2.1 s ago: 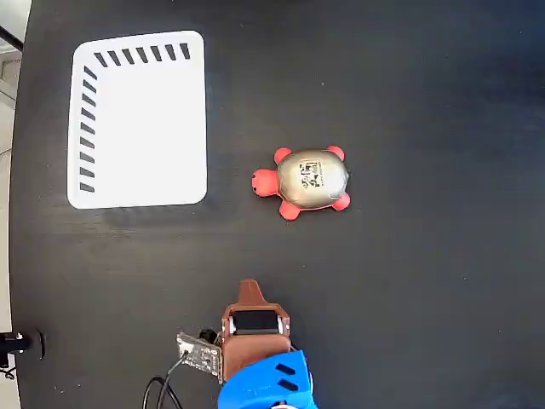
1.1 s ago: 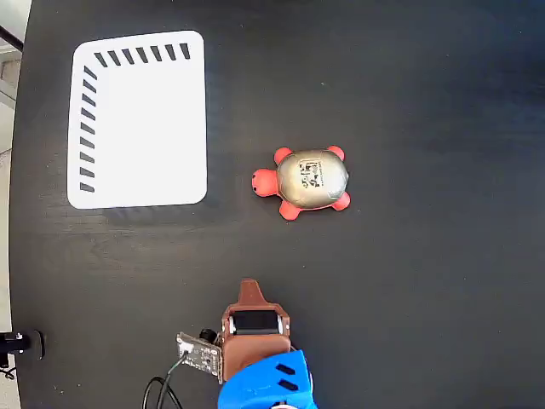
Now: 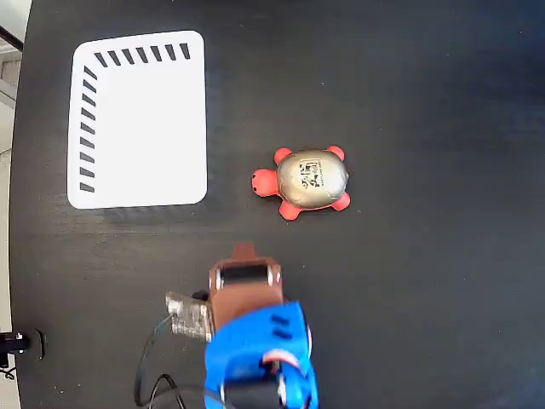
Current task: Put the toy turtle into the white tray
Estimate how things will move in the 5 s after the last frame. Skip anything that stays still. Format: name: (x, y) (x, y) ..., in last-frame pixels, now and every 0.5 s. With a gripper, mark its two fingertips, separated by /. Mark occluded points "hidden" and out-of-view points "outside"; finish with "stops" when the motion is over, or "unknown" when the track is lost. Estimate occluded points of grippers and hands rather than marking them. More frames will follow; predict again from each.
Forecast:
toy turtle with gold shell: (307, 181) (307, 181) (307, 181) (307, 181) (307, 181) (307, 181) (307, 182) (307, 185) (307, 178) (274, 149) (169, 109)
brown robot gripper: (244, 244)/(245, 251) (283, 201)/(283, 215) (301, 173)/(298, 211) (316, 146)/(310, 210) (316, 128)/(310, 211) (311, 130)/(308, 214) (308, 142)/(308, 215) (308, 156)/(308, 215) (308, 149)/(308, 207) (274, 119)/(277, 179) (165, 78)/(177, 140)

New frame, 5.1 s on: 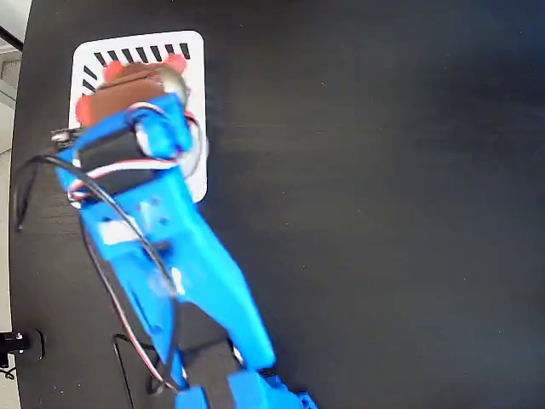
toy turtle with gold shell: (141, 98) (134, 103) (137, 107) (140, 111) (147, 106) (152, 101) stops
brown robot gripper: (136, 66)/(151, 130) (126, 70)/(144, 133) (129, 76)/(146, 137) (131, 81)/(149, 141) (126, 75)/(147, 142) (124, 72)/(146, 142) (113, 72)/(130, 134) (164, 98)/(176, 161) (225, 164)/(233, 220) (251, 248)/(256, 282) (259, 276)/(260, 285)

